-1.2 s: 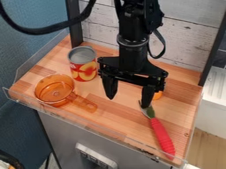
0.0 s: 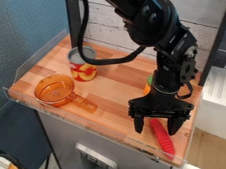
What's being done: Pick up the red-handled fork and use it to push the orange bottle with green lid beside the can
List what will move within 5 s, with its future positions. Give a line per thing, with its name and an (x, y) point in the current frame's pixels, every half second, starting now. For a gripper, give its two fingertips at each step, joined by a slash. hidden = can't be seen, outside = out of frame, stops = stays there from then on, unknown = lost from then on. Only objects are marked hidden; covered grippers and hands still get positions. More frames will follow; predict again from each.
red-handled fork: (159, 131) (159, 131) (159, 131) (166, 128) (170, 119) (177, 123) (178, 117) (173, 106) (162, 95) (150, 81) (137, 72)
orange bottle with green lid: (154, 87) (154, 87) (154, 87) (154, 87) (154, 87) (154, 87) (154, 87) (149, 83) (138, 75) (127, 66) (113, 59)
black robot gripper: (139, 133)/(171, 135) (145, 135)/(175, 136) (153, 140)/(175, 141) (160, 139)/(177, 138) (164, 131)/(182, 129) (171, 136)/(189, 133) (172, 130)/(190, 127) (168, 119)/(185, 115) (158, 108)/(173, 103) (147, 93)/(160, 87) (134, 82)/(146, 76)

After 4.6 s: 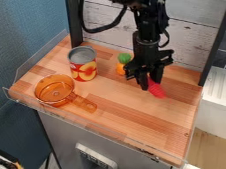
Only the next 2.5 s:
red-handled fork: (148, 79) (138, 72) (141, 76) (145, 81) (145, 88) (143, 92)
orange bottle with green lid: (124, 64) (112, 59) (109, 57) (107, 55) stops
black robot gripper: (145, 90)/(157, 84) (135, 82)/(147, 77) (139, 87)/(151, 82) (142, 92)/(155, 87) (141, 98)/(154, 95) (141, 103)/(154, 100)

